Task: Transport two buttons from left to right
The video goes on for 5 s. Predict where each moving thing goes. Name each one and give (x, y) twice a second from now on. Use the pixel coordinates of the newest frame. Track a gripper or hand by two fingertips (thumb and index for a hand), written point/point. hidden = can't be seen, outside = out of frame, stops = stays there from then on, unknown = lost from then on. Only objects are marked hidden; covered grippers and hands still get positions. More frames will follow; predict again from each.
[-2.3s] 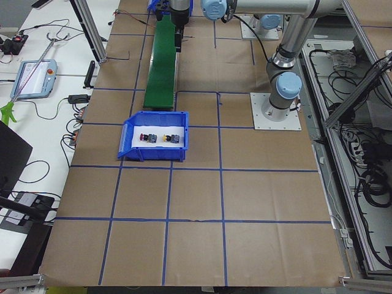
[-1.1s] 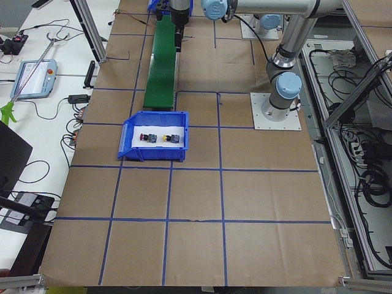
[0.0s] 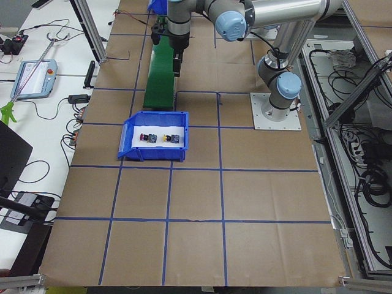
yellow push button: (171, 139) (171, 139) (171, 139) (171, 139) (171, 139) (171, 139) (171, 139) (169, 139) (163, 134) (158, 121) (155, 105)
black smartphone: (42, 3) (42, 3) (42, 3) (39, 4) (34, 5) (30, 6) (17, 6) (4, 7) (2, 9) hidden hidden
hand on the right: outside outside outside outside outside (20, 5)/(29, 10) (15, 7)/(22, 12) (7, 10)/(11, 14) (3, 11)/(6, 16) stops
robot's left gripper: (177, 75)/(180, 60) (184, 111)/(184, 94) (180, 128)/(180, 111) (171, 133)/(171, 117) (169, 140)/(170, 124) (172, 145)/(174, 130) (174, 147)/(176, 132) (172, 145)/(173, 138) (166, 138)/(167, 131) (163, 128)/(164, 120) (158, 101)/(158, 94)

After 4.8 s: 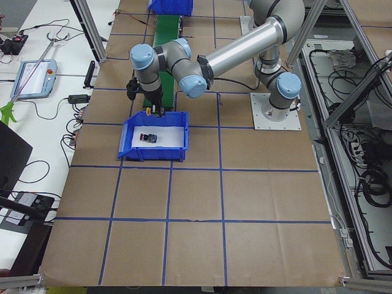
yellow push button: (155, 111) (154, 92) (154, 80) (158, 83) (158, 81) (159, 79) hidden hidden hidden hidden hidden
black smartphone: hidden hidden hidden (18, 8) (31, 6) (43, 5) (46, 5) (49, 5) stops
hand on the right: (2, 13)/(4, 17) (3, 13)/(6, 16) (7, 10)/(12, 14) (19, 2)/(27, 8) (29, 3)/(36, 5) (39, 3)/(44, 2) (44, 5)/(48, 2) (47, 8)/(52, 3) stops
robot's left gripper: (159, 111)/(159, 104) (158, 88)/(159, 82) (158, 84)/(159, 79) (161, 88)/(161, 83) (161, 87)/(162, 76) (162, 72)/(163, 60) (160, 77)/(161, 64) (158, 92)/(160, 78) (161, 117)/(163, 101) (156, 132)/(159, 116) (151, 139)/(154, 124)

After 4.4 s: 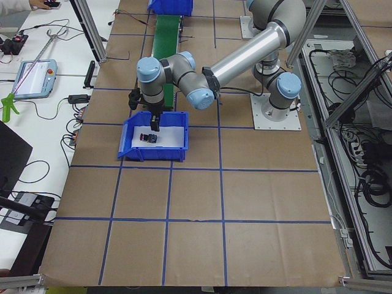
red push button: (148, 138) (148, 138) (148, 138) (148, 138) (148, 138) (148, 138) (148, 136) (156, 118) (161, 102) (161, 86) (161, 77)
hand on the right: (50, 8)/(53, 3) (49, 8)/(52, 3) (48, 8)/(51, 3) (48, 7)/(50, 2) (46, 8)/(50, 2) (45, 8)/(49, 2) (45, 8)/(50, 2) (45, 8)/(49, 3) (43, 7)/(46, 3) (35, 5)/(40, 3) (29, 4)/(36, 3)
robot's left gripper: (158, 130)/(161, 114) (152, 138)/(155, 122) (149, 142)/(152, 127) (149, 142)/(152, 128) (148, 145)/(151, 131) (149, 143)/(151, 136) (149, 137)/(151, 131) (158, 117)/(160, 110) (164, 108)/(164, 101) (163, 89)/(162, 83) (165, 80)/(164, 74)

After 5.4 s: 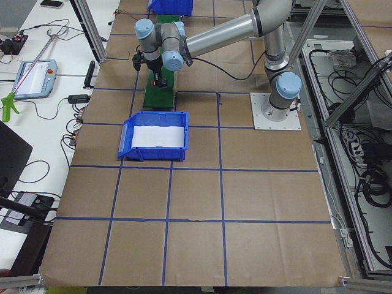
red push button: (159, 83) (159, 84) (159, 85) (159, 84) (159, 82) (160, 80) (160, 77) (161, 74) (161, 71) (161, 68) (162, 66)
green-handled reacher tool: (31, 70) (31, 70) (31, 70) (31, 70) (31, 70) (31, 70) (31, 71) (32, 71) (32, 72) (37, 74) (44, 76)
robot's left gripper: (161, 87)/(161, 82) (160, 92)/(160, 86) (158, 88)/(158, 75) (169, 71)/(168, 59) (182, 57)/(182, 44) (187, 55)/(188, 43) stops
robot's right gripper: (198, 2)/outside (185, 3)/outside (170, 9)/(171, 0) (162, 19)/(163, 11) (162, 27)/(163, 18) (163, 33)/(164, 25) (165, 34)/(165, 28) (165, 22)/(166, 19) outside outside outside

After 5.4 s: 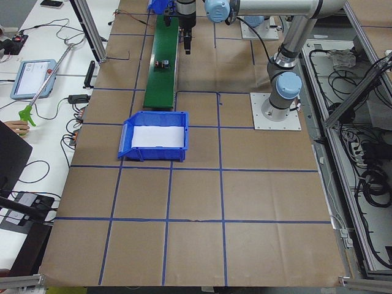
red push button: (162, 64) (162, 61) (162, 59) (162, 57) (163, 54) (163, 52) (163, 49) (164, 47) (164, 45) (164, 42) (165, 40)
robot's right gripper: (177, 3)/outside (179, 5)/(179, 2) (181, 5)/(181, 3) (180, 4)/outside outside outside outside outside (170, 0)/outside (169, 9)/outside (166, 18)/(167, 10)

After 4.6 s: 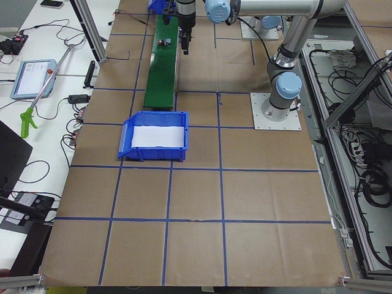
red push button: (164, 42) (165, 40) (165, 37) (165, 35) (165, 33) (165, 31) (165, 21) (164, 8) hidden hidden hidden
robot's right gripper: (169, 10)/(169, 0) (166, 19)/(167, 11) (166, 23)/(166, 15) (165, 28)/(166, 21) (166, 33)/(167, 26) (168, 37)/(169, 29) (172, 32)/(172, 28) (168, 10)/(168, 7) outside outside outside

